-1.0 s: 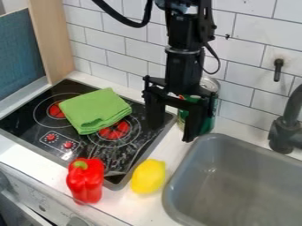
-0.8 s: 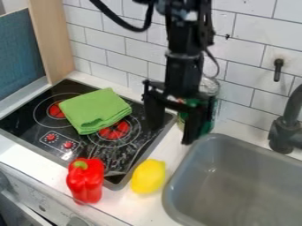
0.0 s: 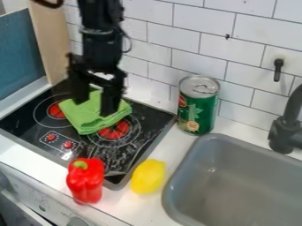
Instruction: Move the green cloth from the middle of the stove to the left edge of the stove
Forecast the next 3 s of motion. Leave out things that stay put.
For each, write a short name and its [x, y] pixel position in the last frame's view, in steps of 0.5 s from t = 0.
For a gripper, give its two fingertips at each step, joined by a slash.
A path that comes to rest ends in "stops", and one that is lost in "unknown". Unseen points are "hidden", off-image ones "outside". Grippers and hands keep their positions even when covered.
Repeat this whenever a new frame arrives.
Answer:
green cloth: [94, 110] [94, 110] [94, 110] [91, 112] [79, 114] [48, 117] [16, 120]
black robot gripper: [81, 102]/[106, 116] [81, 107]/[104, 118] [75, 110]/[97, 119] [62, 122]/[86, 128] [44, 131]/[70, 134] [17, 136]/[41, 138] [0, 136]/[11, 141]

